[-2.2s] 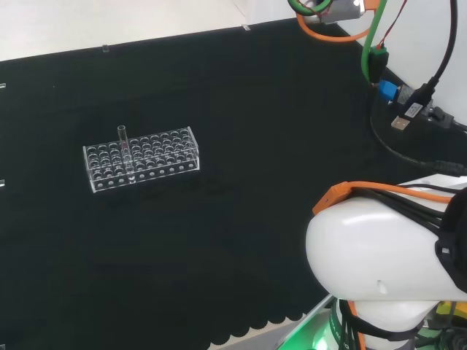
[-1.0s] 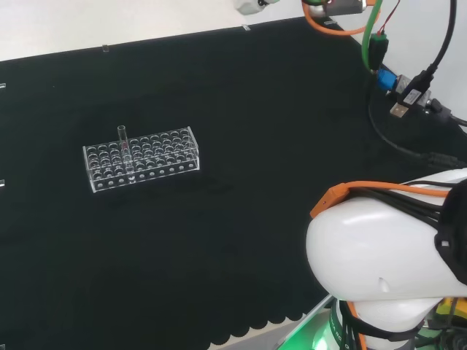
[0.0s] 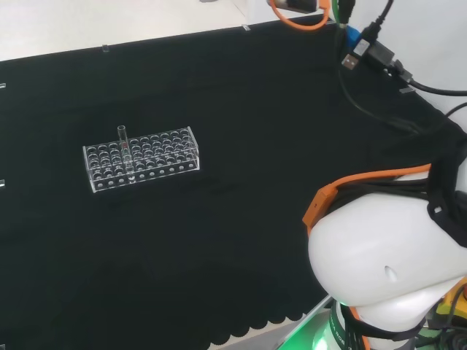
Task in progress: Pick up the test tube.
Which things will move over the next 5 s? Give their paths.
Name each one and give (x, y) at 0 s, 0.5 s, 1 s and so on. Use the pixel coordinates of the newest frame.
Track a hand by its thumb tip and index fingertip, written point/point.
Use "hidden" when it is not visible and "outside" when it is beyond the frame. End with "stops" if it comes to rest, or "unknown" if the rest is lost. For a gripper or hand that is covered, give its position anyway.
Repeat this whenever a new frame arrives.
robot hand: (204, 0)/(193, 0) (181, 7)/(169, 0) (167, 20)/(157, 0) (154, 33)/(146, 0) (141, 49)/(136, 9) (130, 69)/(123, 32) (126, 86)/(115, 49) (122, 103)/(110, 67) (120, 117)/(109, 84) (120, 128)/(109, 97) (121, 136)/(110, 107)

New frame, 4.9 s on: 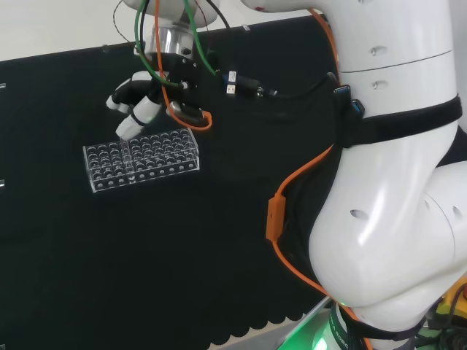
clear test tube: (126, 153) (126, 153) (126, 153) (126, 153) (126, 153) (126, 153) (126, 151) (125, 149) (125, 144) (123, 138) (122, 133)
robot hand: (121, 135)/(111, 105) (118, 142)/(108, 114) (119, 145)/(111, 121) (120, 145)/(116, 125) (119, 145)/(117, 127) (119, 145)/(117, 129) (118, 140)/(117, 126) (118, 135)/(118, 123) (118, 134)/(119, 120) (115, 131)/(116, 116) (113, 125)/(114, 110)

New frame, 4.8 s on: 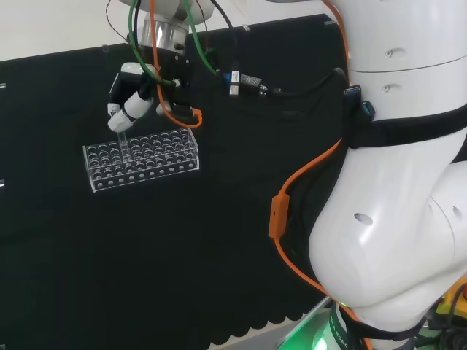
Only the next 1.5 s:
clear test tube: (122, 135) (121, 130) (122, 120) (122, 110)
robot hand: (113, 127)/(114, 112) (112, 122)/(113, 106) (115, 112)/(113, 96) (117, 103)/(114, 86)

